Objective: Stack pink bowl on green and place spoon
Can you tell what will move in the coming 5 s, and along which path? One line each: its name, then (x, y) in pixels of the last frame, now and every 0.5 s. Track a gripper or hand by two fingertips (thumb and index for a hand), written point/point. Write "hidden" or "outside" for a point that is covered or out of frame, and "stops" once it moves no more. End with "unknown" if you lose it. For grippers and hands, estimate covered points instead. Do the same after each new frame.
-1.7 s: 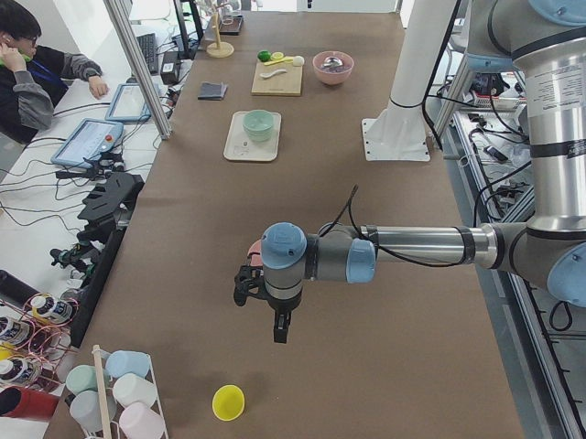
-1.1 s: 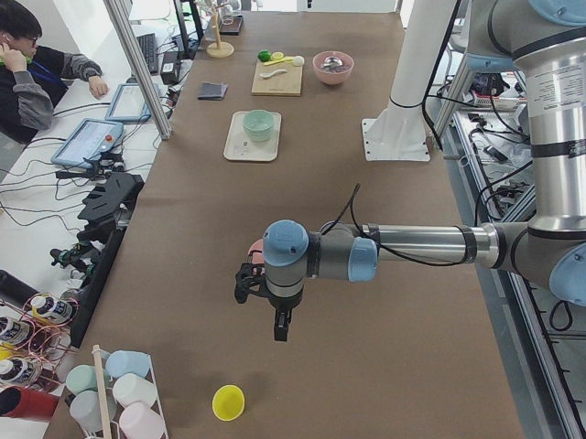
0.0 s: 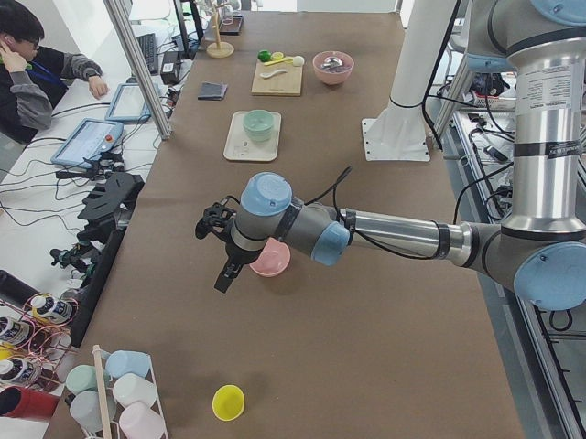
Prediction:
small pink bowl: (269, 257) (269, 257) (269, 257) (269, 257) (269, 257) (270, 255) (271, 251) hidden hidden (254, 108) (255, 111)
hand on the left: (2, 47)/(5, 41) (2, 47)/(5, 42) (2, 48)/(6, 43) (4, 51)/(8, 48) (6, 55)/(10, 52) (5, 55)/(10, 52) (2, 51)/(7, 49) (17, 46)/(24, 45) (40, 49)/(49, 51) (70, 59)/(78, 66) (85, 67)/(93, 76)
hand on the right: (104, 86)/(103, 96) (104, 86)/(103, 96) (104, 86)/(103, 96) (97, 90)/(100, 96) (91, 93)/(97, 97) (88, 94)/(96, 97) (89, 94)/(97, 97) (91, 94)/(100, 97) (90, 94)/(99, 97) stops
robot's left gripper: (223, 288)/(241, 260) (211, 286)/(230, 259) (218, 297)/(233, 270) (237, 283)/(247, 258) (245, 284)/(254, 262) (250, 278)/(256, 264) (253, 267)/(254, 266) (248, 237)/(248, 236) (240, 181)/(240, 180) (253, 126)/(253, 125) (254, 122)/(254, 121)
robot's right gripper: outside (293, 1)/outside (289, 22)/(286, 14) (288, 32)/(286, 23) stops

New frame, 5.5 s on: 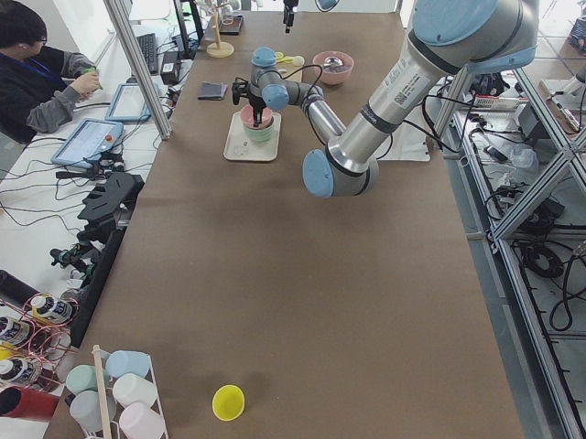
hand on the left: (92, 73)/(100, 83) (93, 74)/(102, 84) (85, 74)/(93, 84) (79, 74)/(86, 83) stops
robot's left gripper: (256, 127)/(256, 126) (257, 128)/(257, 128) (258, 128)/(258, 127) (257, 129)/(257, 129) (257, 131)/(257, 130) (256, 131)/(256, 125) (250, 141)/(253, 124) (232, 192)/(243, 173) (207, 300)/(222, 269) (218, 335)/(231, 299) (222, 340)/(235, 304)
robot's right gripper: (288, 34)/(285, 25) (288, 34)/(285, 25) (288, 34)/(285, 25) (287, 34)/(285, 25) (287, 34)/(285, 25) (287, 34)/(285, 25) (284, 38)/(283, 30) (279, 55)/(279, 46) (275, 71)/(275, 61) (280, 72)/(276, 62) (283, 73)/(279, 65)

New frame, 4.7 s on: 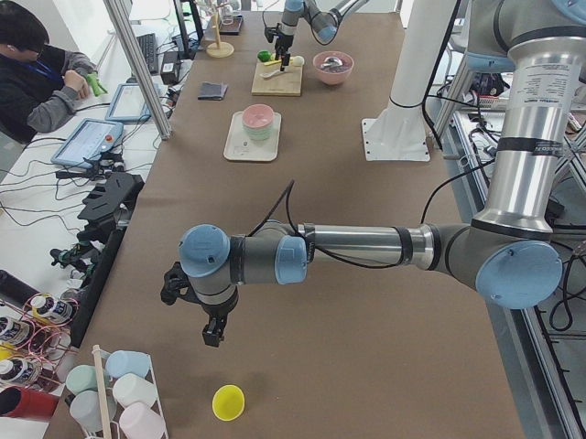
white spoon: (272, 73) (272, 73) (272, 73) (272, 73) (272, 73) (267, 74) (260, 76) (253, 78) (256, 90) (259, 103) (262, 115)
robot's right gripper: (283, 72)/(278, 62) (283, 73)/(279, 68) (282, 73)/(280, 70) (282, 73)/(280, 70) (282, 74)/(280, 71) (282, 73)/(281, 71) (277, 75)/(276, 73) (264, 83)/(264, 81) (269, 101)/(269, 98) (274, 118)/(275, 115) (276, 119)/(277, 116)

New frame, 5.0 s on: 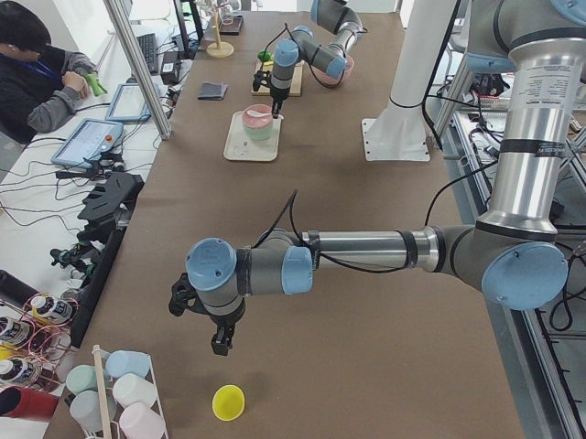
robot's left gripper: (228, 345)/(239, 308) (228, 344)/(239, 308) (228, 345)/(239, 309) (229, 342)/(237, 306) (229, 320)/(236, 286) (234, 310)/(241, 277) (238, 314)/(244, 281) (244, 323)/(250, 289) (249, 329)/(255, 295) (250, 329)/(256, 295) (254, 331)/(259, 297)
robot's right gripper: (276, 119)/(277, 116) (276, 118)/(276, 114) (271, 119)/(274, 104) (259, 93)/(259, 78) (259, 53)/(257, 41) (275, 20)/(271, 9) (299, 4)/outside (307, 4)/outside (308, 6)/outside stops

